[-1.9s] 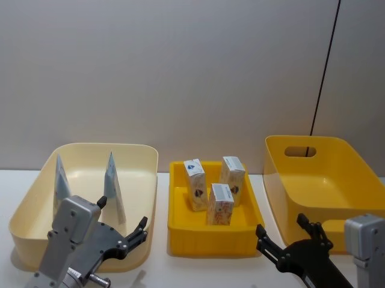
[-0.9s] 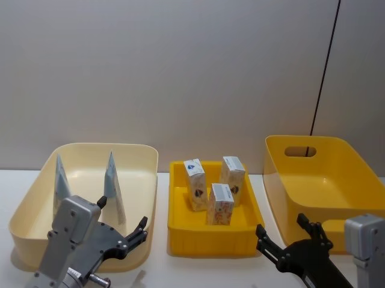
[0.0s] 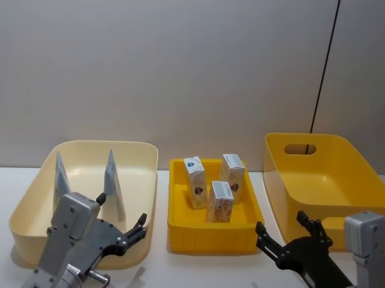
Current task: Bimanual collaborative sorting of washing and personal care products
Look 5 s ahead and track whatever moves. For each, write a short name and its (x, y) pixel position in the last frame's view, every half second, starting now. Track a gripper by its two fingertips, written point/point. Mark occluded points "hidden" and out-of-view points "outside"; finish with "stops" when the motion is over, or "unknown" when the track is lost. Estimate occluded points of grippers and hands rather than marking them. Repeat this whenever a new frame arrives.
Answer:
blue and white tube: (113, 197) (113, 197) (113, 197) (113, 197) (111, 197) (110, 196) (118, 183) (137, 165) (165, 163) (192, 172) (219, 181)
left gripper: (103, 195)/(144, 215) (90, 184)/(131, 199) (88, 178)/(129, 190) (89, 178)/(127, 187) (96, 181)/(122, 187) (101, 180)/(118, 185) (112, 168)/(125, 173) (132, 152)/(144, 158) (163, 150)/(173, 158) (191, 159)/(201, 167) (219, 167)/(229, 175)

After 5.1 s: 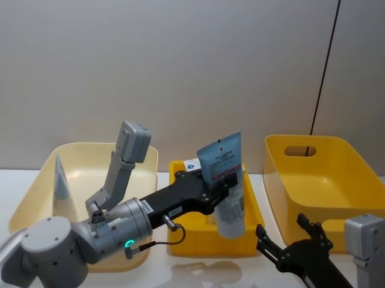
blue and white tube: (224, 183) (226, 183) (226, 183) (226, 182) (226, 182) (226, 182) (226, 182) (226, 182) (226, 183) (232, 180) (252, 171)
left gripper: (224, 169)/(235, 177) (226, 169)/(236, 177) (227, 168)/(237, 177) (227, 168)/(237, 176) (227, 168)/(237, 176) (227, 168)/(237, 176) (227, 168)/(237, 176) (227, 168)/(237, 176) (227, 168)/(237, 176) (226, 167)/(238, 177) (221, 163)/(244, 181)
right gripper: (259, 227)/(301, 216) (258, 226)/(300, 215) (248, 223)/(289, 207) (240, 219)/(280, 200) (235, 218)/(274, 197) (229, 220)/(267, 198) (220, 222)/(258, 200) (209, 222)/(248, 203) (204, 220)/(239, 207) (209, 216)/(242, 205) (231, 208)/(263, 195)

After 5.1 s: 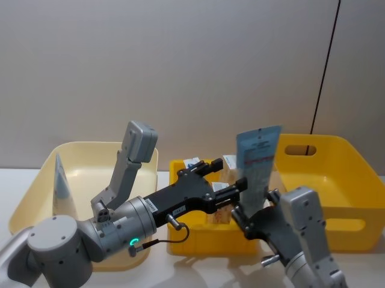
blue and white tube: (256, 169) (298, 140) (335, 121) (338, 126) (331, 141) hidden (325, 198) (322, 197) (319, 196) stops
left gripper: (220, 163)/(245, 182) (218, 161)/(247, 184) (217, 161)/(247, 184) (217, 161)/(247, 184) (217, 161)/(247, 184) (217, 161)/(247, 184) (217, 161)/(247, 184) (217, 161)/(247, 184) (217, 161)/(247, 184) (210, 164)/(241, 187) (199, 168)/(230, 191)
right gripper: (235, 206)/(267, 193) (272, 168)/(306, 163) (306, 148)/(339, 148) (314, 152)/(345, 152) (312, 166)/(351, 165) (309, 174)/(360, 173) (308, 176)/(363, 175) (310, 168)/(365, 169) (313, 154)/(369, 156) (312, 148)/(366, 150) (309, 147)/(360, 147)

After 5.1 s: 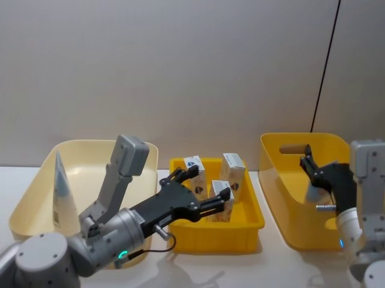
pink floral carton: (220, 208) (220, 208) (220, 208) (220, 208) (220, 208) (220, 208) (220, 208) (220, 208) (220, 205) (221, 198) (221, 191)
left gripper: (197, 169)/(228, 192) (162, 182)/(196, 204) (126, 191)/(164, 212) (116, 194)/(155, 215) (106, 197)/(147, 218) stops
right gripper: (308, 146)/(359, 147) (287, 180)/(332, 174) (263, 217)/(306, 206) (260, 221)/(301, 210) (256, 225)/(297, 214) (240, 218)/(281, 205) (222, 208)/(261, 196) (208, 203)/(246, 192) (203, 200)/(237, 191) (207, 193)/(236, 186) (211, 185)/(235, 180)

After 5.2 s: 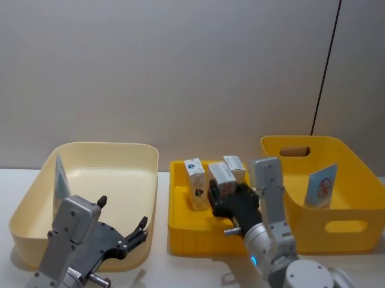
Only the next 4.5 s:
pink floral carton: (221, 188) (264, 148) (307, 108) (370, 110) (384, 122) (379, 149) (365, 178) (346, 209) (343, 211) (341, 213)
right gripper: (212, 182)/(235, 178) (256, 139)/(282, 142) (300, 97)/(330, 106) (363, 98)/(384, 104) (377, 110)/(384, 116) (367, 138)/(384, 142) (359, 156)/(384, 159) (352, 169)/(384, 171) (354, 159)/(384, 162) (356, 149)/(384, 153)

